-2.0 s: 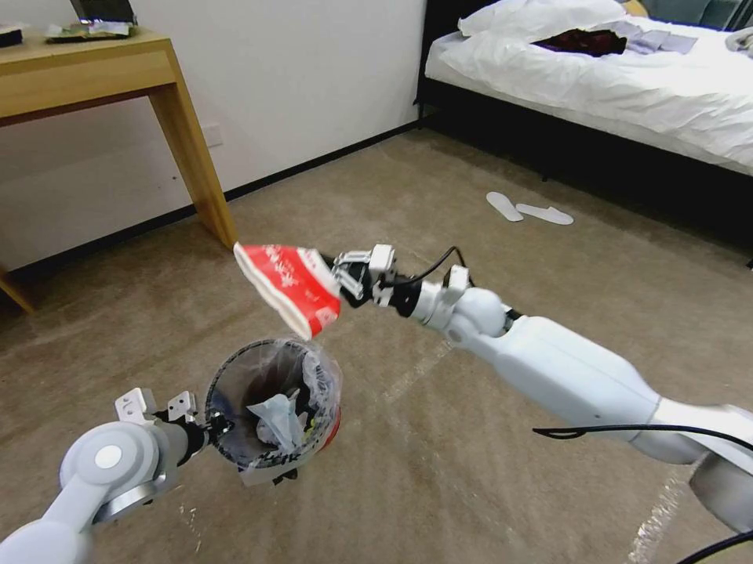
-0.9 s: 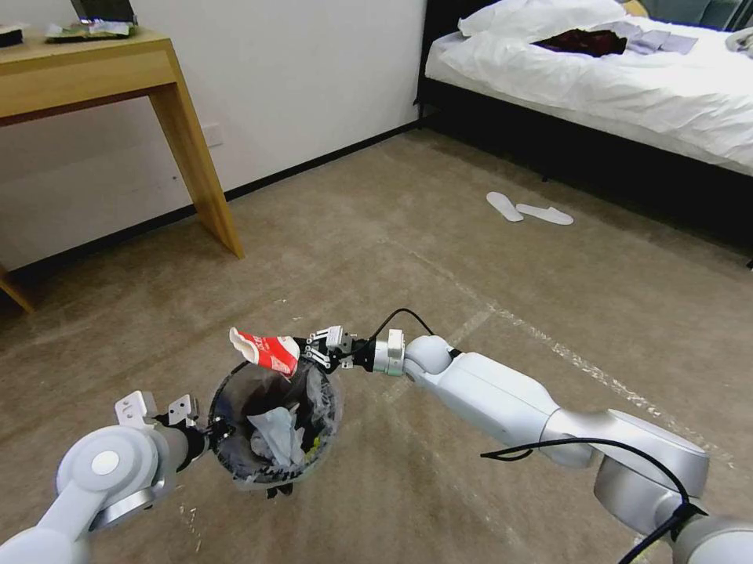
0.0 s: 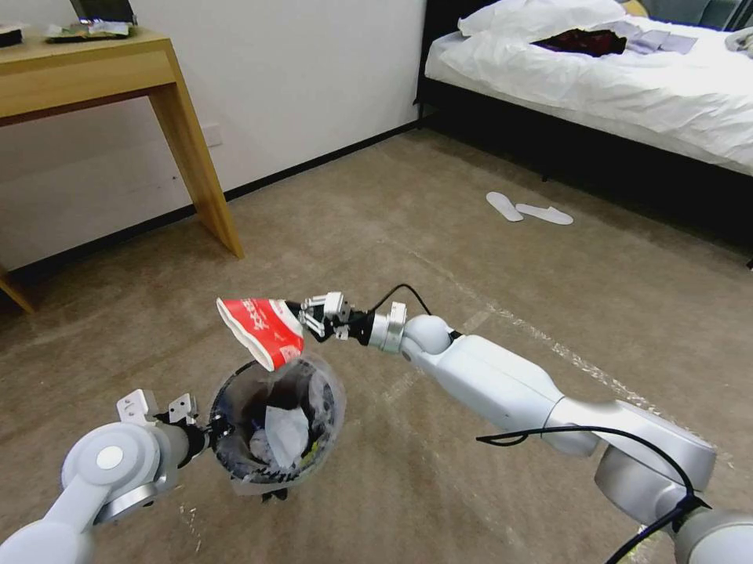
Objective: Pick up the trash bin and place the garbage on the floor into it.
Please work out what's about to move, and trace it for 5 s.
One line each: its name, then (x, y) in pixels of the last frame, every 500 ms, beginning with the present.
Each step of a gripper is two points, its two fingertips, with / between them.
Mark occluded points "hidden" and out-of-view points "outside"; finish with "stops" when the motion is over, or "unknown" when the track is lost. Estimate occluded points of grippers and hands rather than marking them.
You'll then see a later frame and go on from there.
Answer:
crushed red and white paper cup: (265, 329) (271, 310) (271, 344) (272, 378) (270, 400) (269, 402) (274, 396) (276, 404) (277, 419) (281, 414) (277, 408)
robot's right gripper: (274, 301)/(274, 302) (283, 285)/(283, 285) (285, 317)/(284, 318) (279, 351)/(279, 351) (277, 367)/(277, 367) (277, 364)/(276, 373) (283, 333)/(276, 370) (284, 326)/(277, 378) (280, 359)/(279, 411) (282, 352)/(282, 403) (288, 319)/(283, 370)

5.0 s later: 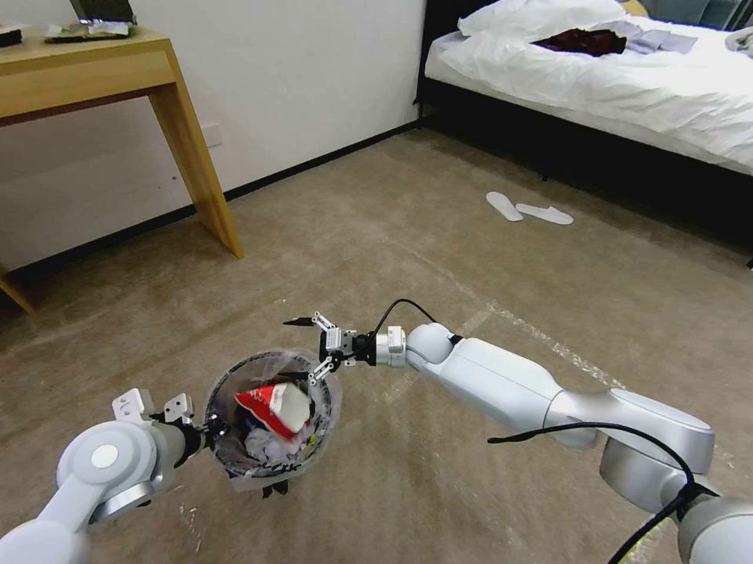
crushed red and white paper cup: (277, 408) (277, 410) (276, 409) (276, 408) (274, 407) (272, 406) (270, 404) (268, 401) stops
trash bin with plastic liner: (274, 420) (273, 420) (272, 418) (272, 417) (271, 416) (268, 415) (266, 413) (263, 410) stops
robot's left gripper: (229, 430)/(230, 430) (228, 429)/(228, 429) (226, 426)/(227, 426) (230, 424)/(231, 424) (225, 431)/(226, 430) (223, 430)/(223, 430) (217, 426)/(217, 426) stops
robot's right gripper: (288, 319)/(283, 370) (289, 290)/(281, 344) (366, 205)/(343, 252) (525, 204)/(480, 216) (623, 258)/(567, 257) (652, 296)/(590, 289) (664, 309)/(597, 302) (647, 314)/(582, 308) (640, 318)/(577, 312) stops

